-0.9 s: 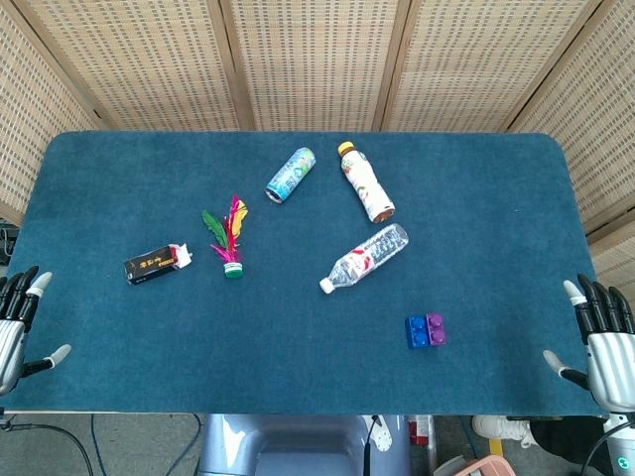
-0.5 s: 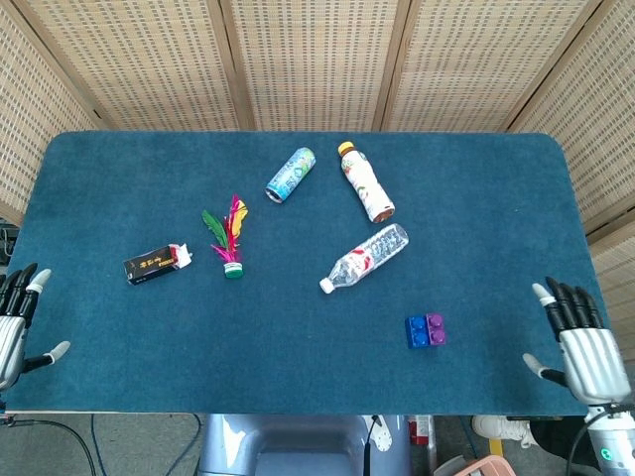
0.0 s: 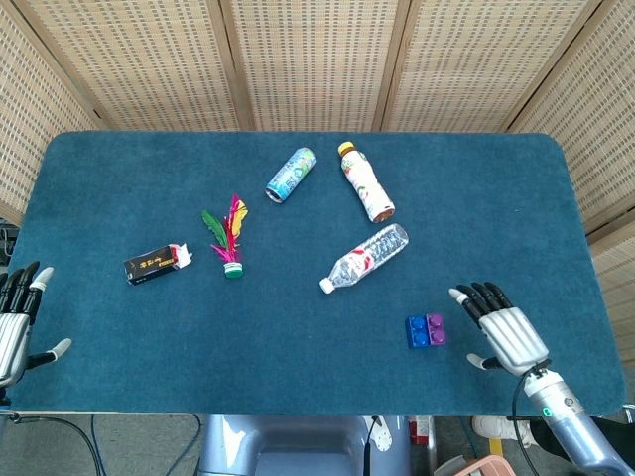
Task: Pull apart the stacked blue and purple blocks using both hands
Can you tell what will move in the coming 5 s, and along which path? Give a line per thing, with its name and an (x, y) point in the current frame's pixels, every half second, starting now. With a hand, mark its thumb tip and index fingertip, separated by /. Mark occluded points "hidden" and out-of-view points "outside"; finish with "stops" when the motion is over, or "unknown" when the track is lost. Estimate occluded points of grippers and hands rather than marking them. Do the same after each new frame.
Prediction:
blue block: (417, 332) (417, 332) (412, 329) (388, 312) (350, 292) (310, 275) (295, 273) (288, 276) (281, 280) (271, 272) (230, 254)
purple block: (436, 329) (436, 329) (431, 326) (410, 311) (374, 292) (333, 275) (318, 274) (310, 278) (304, 281) (311, 275) (344, 264)
left robot hand: (69, 340)/(52, 269) (71, 340)/(54, 268) (74, 338)/(59, 265) (89, 331)/(79, 258) (133, 315)/(134, 242) (202, 303)/(214, 229) (251, 301)/(266, 227) (272, 299)/(286, 245) (282, 305)/(293, 256) (269, 295)/(276, 250) (228, 276)/(232, 233)
right robot hand: (468, 356)/(450, 291) (447, 355)/(428, 303) (434, 346)/(419, 305) (409, 331)/(399, 290) (370, 312)/(366, 271) (326, 296)/(325, 255) (310, 294)/(311, 252) (303, 297)/(304, 256) (297, 301)/(298, 259) (304, 295)/(305, 253) (339, 284)/(340, 243)

